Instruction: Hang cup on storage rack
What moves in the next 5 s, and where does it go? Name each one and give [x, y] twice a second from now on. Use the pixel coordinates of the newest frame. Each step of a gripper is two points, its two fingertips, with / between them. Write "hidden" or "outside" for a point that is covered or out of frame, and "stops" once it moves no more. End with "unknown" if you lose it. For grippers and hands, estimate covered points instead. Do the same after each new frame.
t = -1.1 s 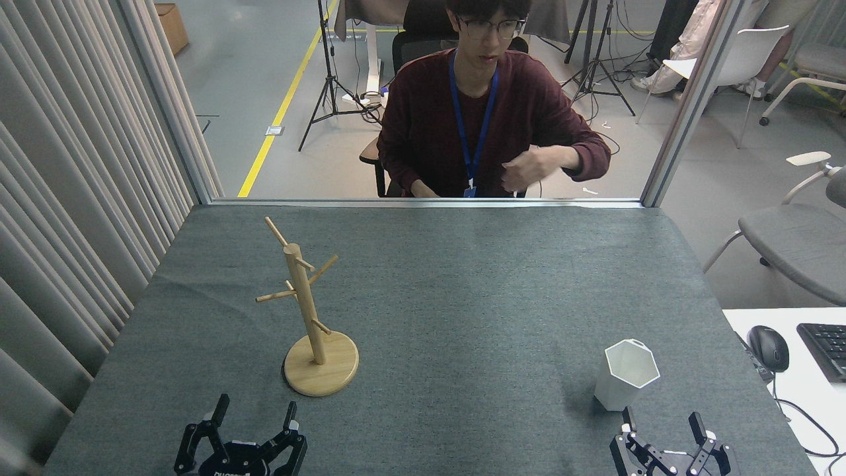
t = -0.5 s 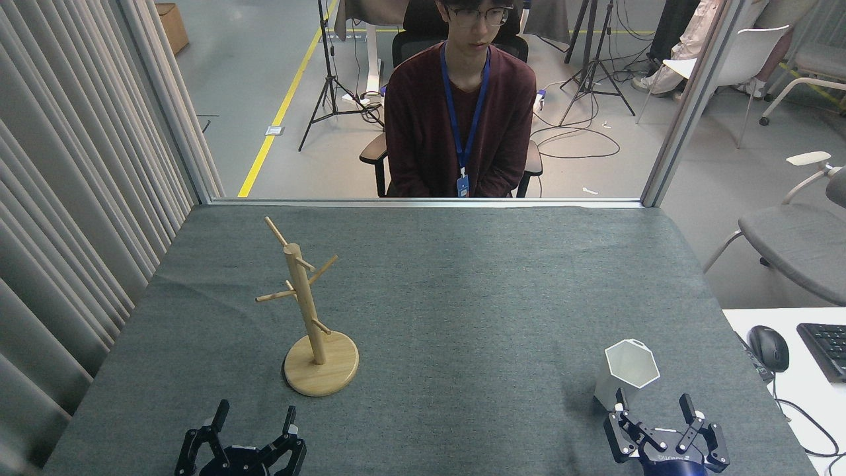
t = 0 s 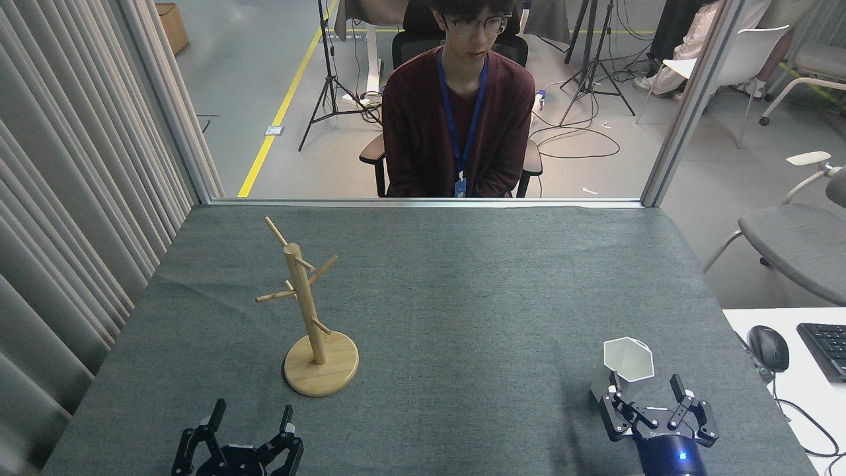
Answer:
white hexagonal cup: [624, 372] [623, 372] [617, 368] [620, 370] [617, 364] [607, 320] [494, 340] [446, 372] [436, 391] [437, 389] [426, 391]
robot's left gripper: [228, 399]/[289, 403] [226, 399]/[288, 403] [224, 398]/[286, 402] [225, 397]/[287, 402] [224, 397]/[287, 402] [276, 394]/[336, 406] [389, 387]/[441, 417] [417, 378]/[471, 414] [433, 376]/[468, 400] [444, 372]/[462, 384] [429, 373]/[448, 386]
robot's right gripper: [670, 376]/[614, 375] [651, 373]/[596, 374] [644, 364]/[590, 365] [646, 363]/[592, 363] [629, 352]/[594, 352] [622, 310]/[584, 312] [488, 333]/[448, 346] [457, 355]/[417, 370] [447, 384]/[395, 407] [460, 375]/[397, 401] [607, 314]/[551, 300]

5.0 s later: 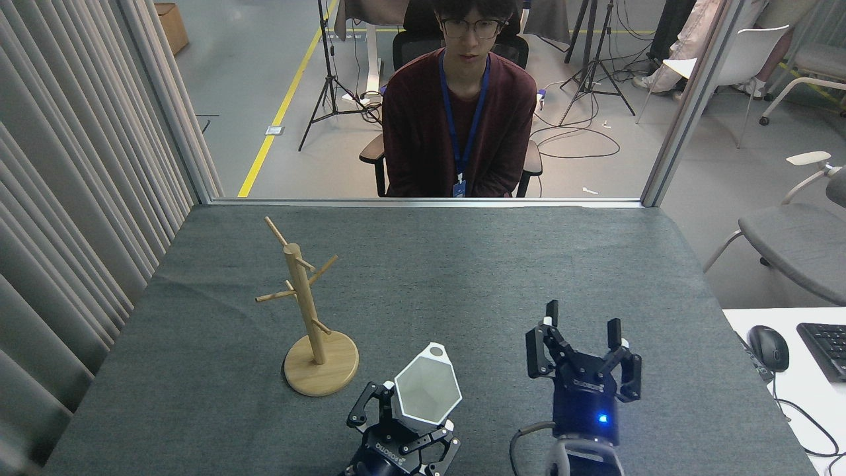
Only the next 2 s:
white hexagonal cup: [426, 391] [226, 360] [238, 323] [277, 327] [282, 327]
robot's left gripper: [424, 372]/[444, 384] [221, 345]/[244, 347] [222, 306]/[243, 311] [243, 311]/[291, 329] [236, 316]/[289, 332]
robot's right gripper: [614, 318]/[557, 303] [636, 368]/[577, 362] stops

